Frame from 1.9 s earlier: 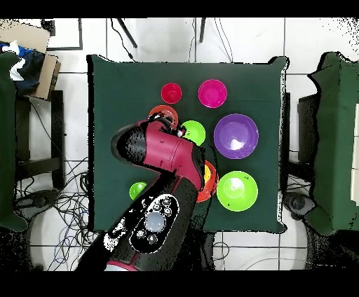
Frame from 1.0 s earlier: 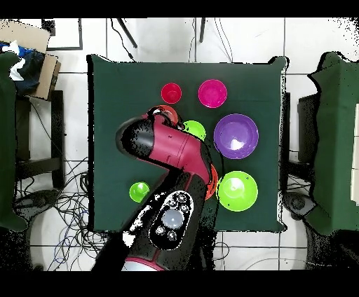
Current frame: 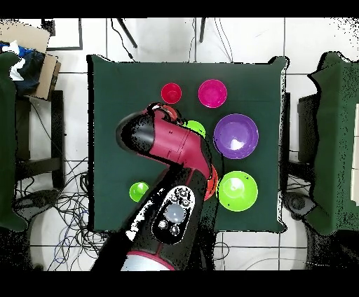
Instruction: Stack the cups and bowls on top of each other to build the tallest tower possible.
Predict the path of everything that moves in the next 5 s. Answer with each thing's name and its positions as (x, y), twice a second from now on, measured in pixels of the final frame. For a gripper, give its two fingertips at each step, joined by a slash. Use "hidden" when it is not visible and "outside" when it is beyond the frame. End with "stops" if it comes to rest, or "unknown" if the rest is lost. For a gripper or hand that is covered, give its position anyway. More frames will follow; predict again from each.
gripper: (170, 109)/(180, 117) (171, 104)/(180, 112) (175, 101)/(183, 109) (178, 100)/(186, 107) (173, 103)/(181, 111) (161, 101)/(169, 110) (160, 100)/(168, 108) (159, 107)/(167, 115) (162, 113)/(170, 121) (169, 120)/(177, 129) (171, 121)/(179, 130)

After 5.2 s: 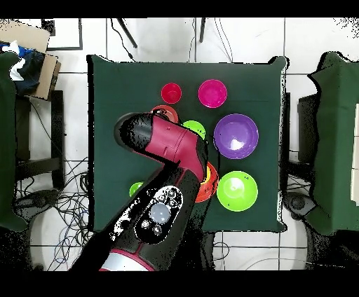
gripper: (172, 119)/(180, 128) (178, 120)/(186, 130) (184, 124)/(191, 133) (183, 121)/(190, 131) (178, 111)/(185, 121) (175, 98)/(181, 109) (176, 93)/(182, 104) (175, 92)/(180, 102) (172, 90)/(178, 101) (173, 91)/(178, 101) (173, 94)/(179, 105)

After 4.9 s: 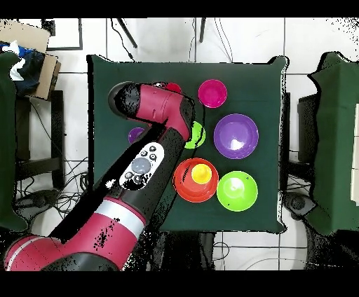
gripper: (173, 93)/(178, 103) (175, 100)/(180, 110) (176, 102)/(181, 112) (173, 101)/(179, 110) (173, 101)/(179, 110) (173, 99)/(178, 108) (164, 99)/(170, 110) (159, 98)/(165, 109) (164, 110)/(169, 121) (169, 123)/(174, 134) (169, 122)/(174, 134)

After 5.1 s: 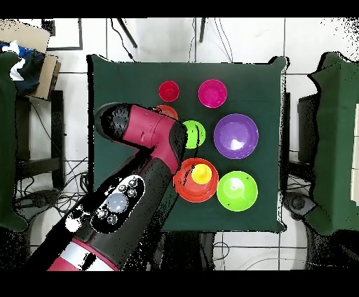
gripper: (169, 121)/(173, 132) (167, 115)/(172, 126) (170, 115)/(174, 126) (174, 116)/(178, 127) (174, 112)/(178, 122) (170, 103)/(174, 113) (165, 93)/(169, 104) (164, 93)/(168, 104) (165, 94)/(169, 104) (167, 98)/(171, 109) (170, 100)/(173, 112)

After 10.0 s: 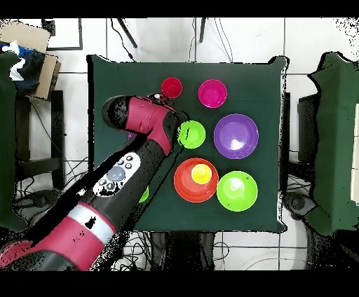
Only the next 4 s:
gripper: (173, 104)/(176, 115) (160, 127)/(162, 140) (157, 121)/(159, 135) (154, 127)/(157, 140) (155, 132)/(158, 144) (159, 130)/(162, 142) (162, 126)/(165, 138) (159, 129)/(162, 141) (160, 131)/(163, 143)

